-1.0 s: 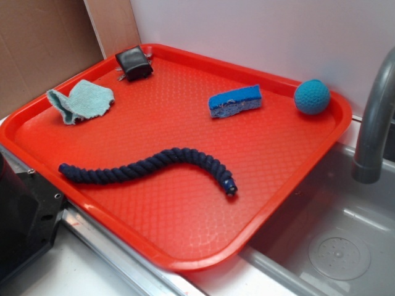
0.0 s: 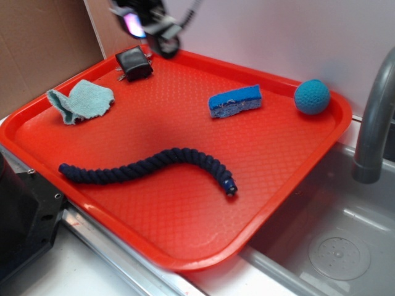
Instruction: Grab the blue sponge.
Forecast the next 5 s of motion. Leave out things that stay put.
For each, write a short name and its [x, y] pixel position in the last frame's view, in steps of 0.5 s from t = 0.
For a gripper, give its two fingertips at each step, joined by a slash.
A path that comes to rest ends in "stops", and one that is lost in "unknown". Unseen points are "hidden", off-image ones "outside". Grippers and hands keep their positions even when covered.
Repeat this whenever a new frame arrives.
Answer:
blue sponge: [235, 102] [235, 102] [235, 102] [235, 102] [235, 102] [235, 102] [235, 102] [243, 101] [256, 100] stops
navy twisted rope: [151, 166] [151, 166] [151, 166] [150, 169] [145, 186] stops
robot's right gripper: [139, 32]/[165, 45] [206, 60]/[227, 77] [210, 78]/[226, 99] [196, 106]/[208, 129] [163, 124]/[172, 144] [172, 107]/[186, 131] [178, 105]/[192, 129] [210, 102]/[224, 127] [224, 99]/[238, 124] [183, 86]/[195, 114] [203, 77]/[214, 101]

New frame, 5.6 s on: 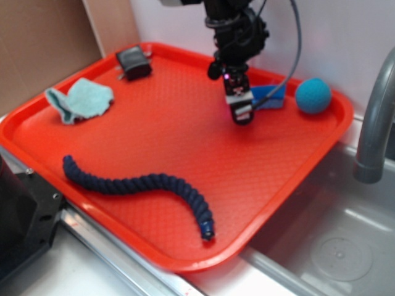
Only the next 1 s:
blue sponge: [257, 98] [249, 102] [199, 80]
robot's right gripper: [236, 85]/[246, 108] [246, 96]/[253, 115] [202, 85]/[211, 99]

